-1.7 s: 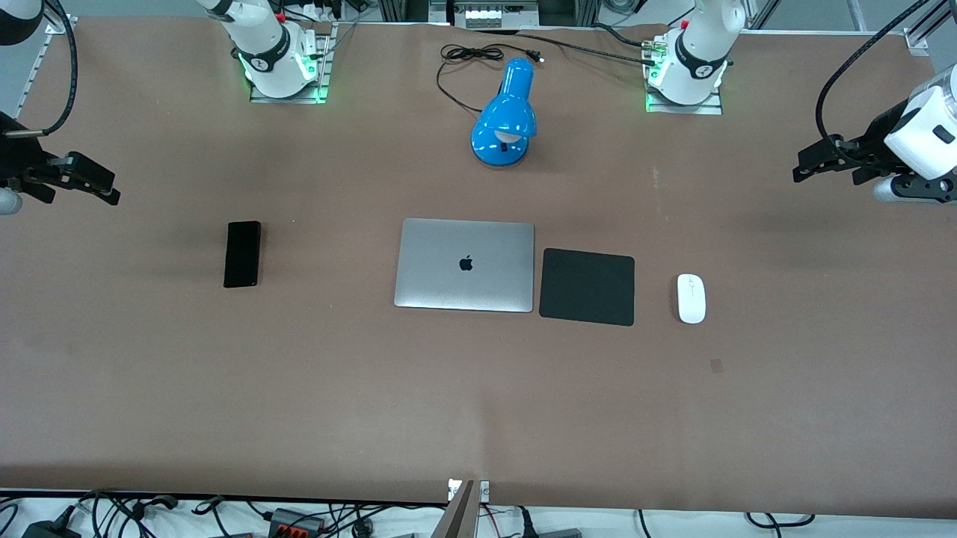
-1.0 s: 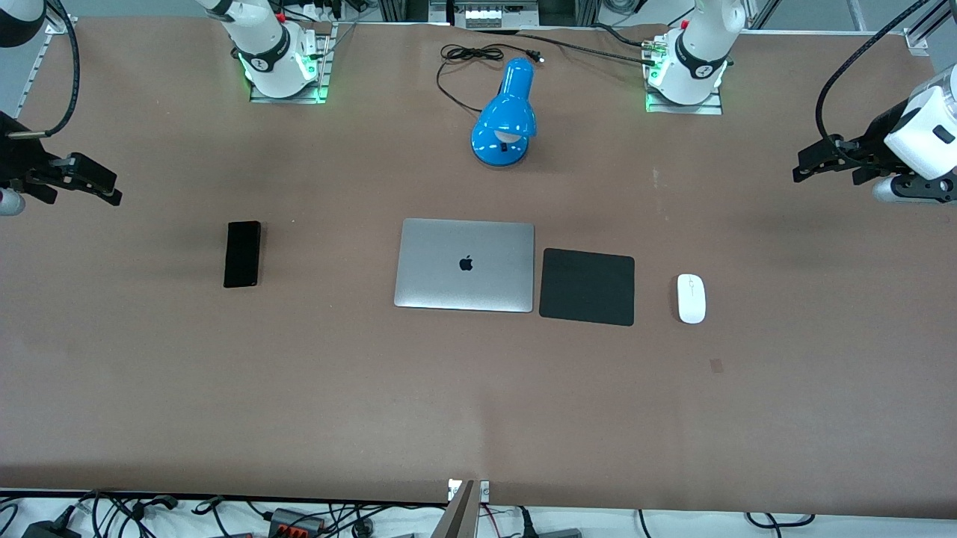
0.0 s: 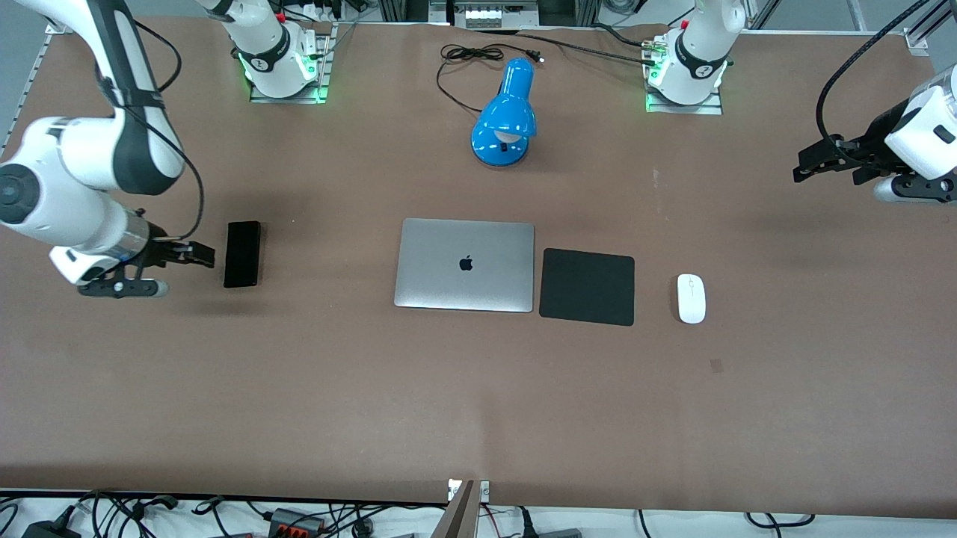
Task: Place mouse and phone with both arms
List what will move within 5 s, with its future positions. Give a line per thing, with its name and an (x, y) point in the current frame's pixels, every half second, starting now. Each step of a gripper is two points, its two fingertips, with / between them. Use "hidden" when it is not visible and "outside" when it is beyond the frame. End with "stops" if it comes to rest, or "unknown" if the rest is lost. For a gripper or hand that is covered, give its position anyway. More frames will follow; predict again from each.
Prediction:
black smartphone: (242, 254) (242, 254) (242, 254) (242, 254) (242, 254) (242, 254) (242, 254) (242, 254) (241, 253) (241, 253) (262, 253)
robot's left gripper: (796, 177)/(851, 180) (796, 178)/(851, 180) (796, 178)/(851, 180) (796, 178)/(851, 180) (796, 178)/(851, 180) (796, 178)/(851, 180) (796, 181)/(851, 184) (751, 278)/(797, 281) (697, 321)/(737, 325) (683, 309)/(722, 314) (678, 303)/(716, 308)
robot's right gripper: (167, 262)/(211, 263) (199, 260)/(238, 261) (214, 258)/(251, 259) (220, 257)/(257, 258) (222, 256)/(259, 257) (223, 255)/(259, 256) (222, 255)/(259, 256) (222, 255)/(259, 256) (226, 255)/(257, 256) (226, 252)/(256, 253) (242, 257)/(272, 259)

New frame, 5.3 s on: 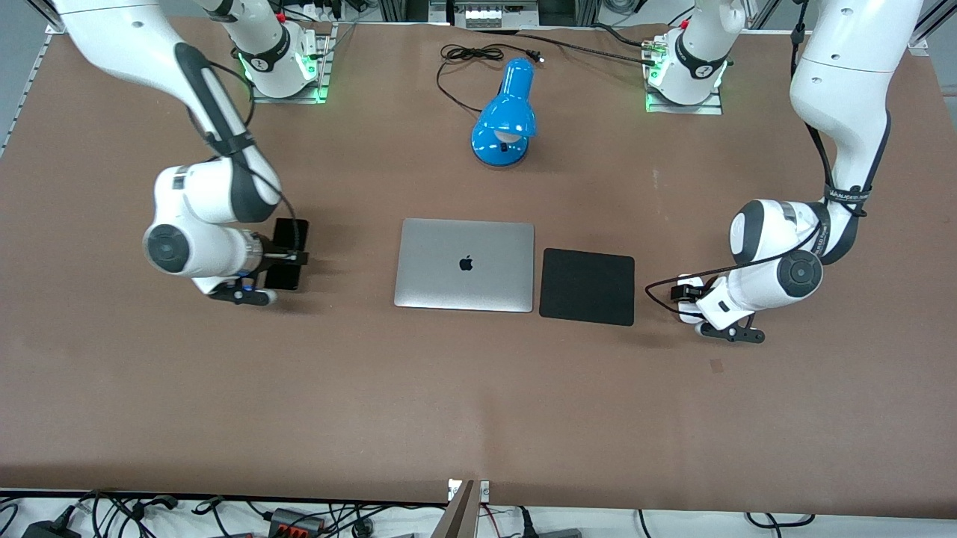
black smartphone: (287, 254) (322, 253) (344, 253) (355, 255) stops
white computer mouse: (691, 297) (691, 297) (689, 297) (679, 297) (649, 293) (612, 287) (592, 284) stops
robot's left gripper: (676, 299)/(714, 304) (668, 296)/(705, 301) (673, 297)/(697, 300) (672, 301)/(697, 305) (602, 287)/(629, 291) (581, 284)/(606, 288) (577, 281)/(602, 285) (582, 278)/(622, 284) (675, 293)/(722, 290) (765, 261)/(818, 253) (798, 241)/(854, 231)
robot's right gripper: (270, 253)/(301, 257) (307, 250)/(337, 257) (328, 249)/(357, 257) (341, 252)/(369, 260) (342, 250)/(376, 260) (325, 254)/(363, 265) (273, 261)/(315, 271) (173, 259)/(224, 268) (79, 260)/(136, 263) (40, 240)/(102, 242) (65, 222)/(123, 224)

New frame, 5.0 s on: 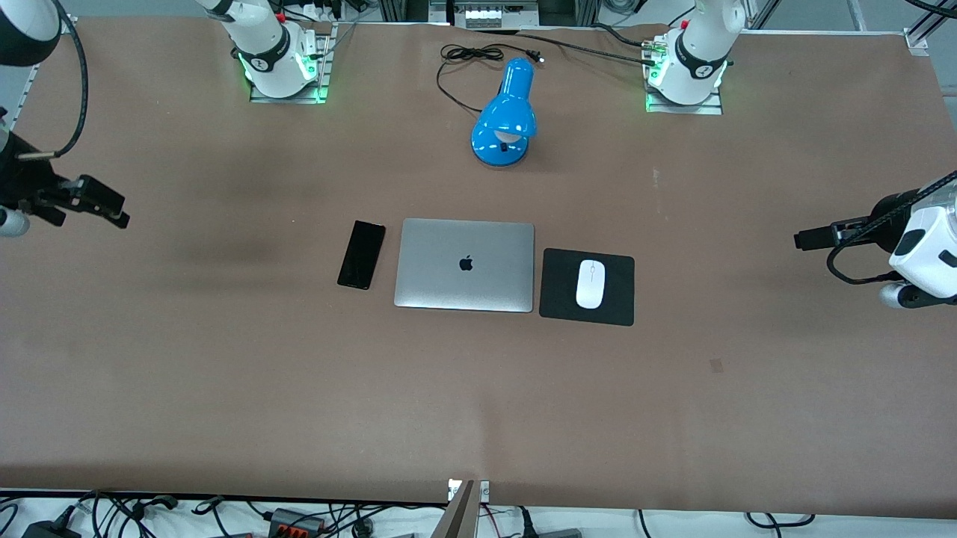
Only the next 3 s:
robot's left gripper: (798, 241)/(854, 231) (829, 230)/(888, 221) (827, 204)/(884, 197) (836, 180)/(896, 173) stops
robot's right gripper: (65, 220)/(124, 222) (64, 207)/(122, 209) (59, 203)/(118, 205) (55, 202)/(114, 204) (45, 196)/(104, 199) (48, 195)/(106, 199) (54, 190)/(111, 193)

